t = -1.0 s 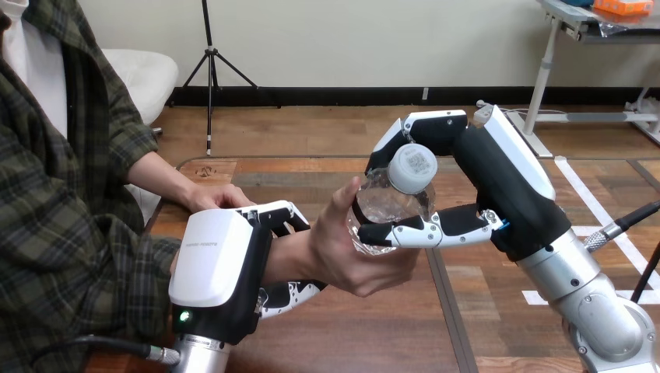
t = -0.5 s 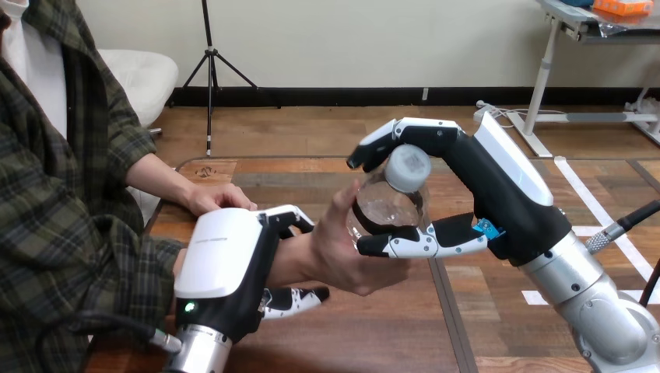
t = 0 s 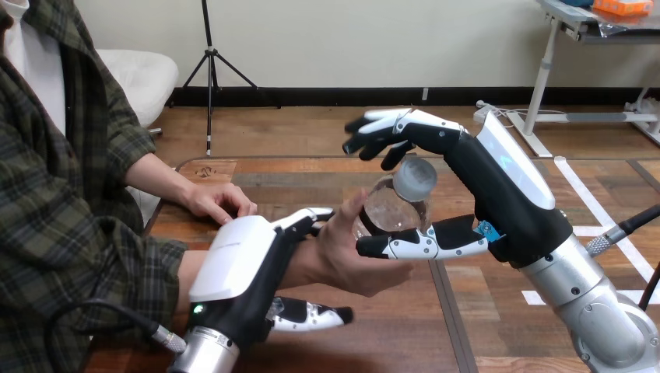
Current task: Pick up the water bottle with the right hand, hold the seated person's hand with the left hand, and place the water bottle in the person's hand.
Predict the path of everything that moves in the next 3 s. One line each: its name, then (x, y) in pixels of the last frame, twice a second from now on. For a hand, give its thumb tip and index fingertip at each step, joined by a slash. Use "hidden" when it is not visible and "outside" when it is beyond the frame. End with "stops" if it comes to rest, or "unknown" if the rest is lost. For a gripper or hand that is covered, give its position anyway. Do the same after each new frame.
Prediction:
clear plastic water bottle: (393, 215) (401, 237) (406, 259) (393, 266) (358, 255) (322, 222) (278, 185)
left robot hand: (351, 314)/(333, 212) (390, 333)/(360, 194) (415, 345)/(379, 188) (416, 327)/(378, 179) (400, 274)/(367, 159) (365, 228)/(363, 159) (333, 221)/(351, 162)
right robot hand: (357, 246)/(345, 148) (358, 243)/(353, 101) (358, 240)/(359, 74) (360, 231)/(367, 70) (367, 212)/(381, 68) (383, 195)/(398, 77) (402, 180)/(409, 99)
human hand on the left: (230, 224)/(250, 218) (230, 227)/(239, 229) (230, 228)/(233, 235) (230, 227)/(232, 235) (227, 227)/(230, 234) (227, 224)/(233, 230) (226, 215)/(241, 208)
human hand on the right: (364, 192)/(412, 253) (384, 209)/(428, 257) (394, 232)/(438, 266) (379, 245)/(422, 270) (345, 237)/(381, 266) (311, 215)/(345, 235) (258, 170)/(299, 204)

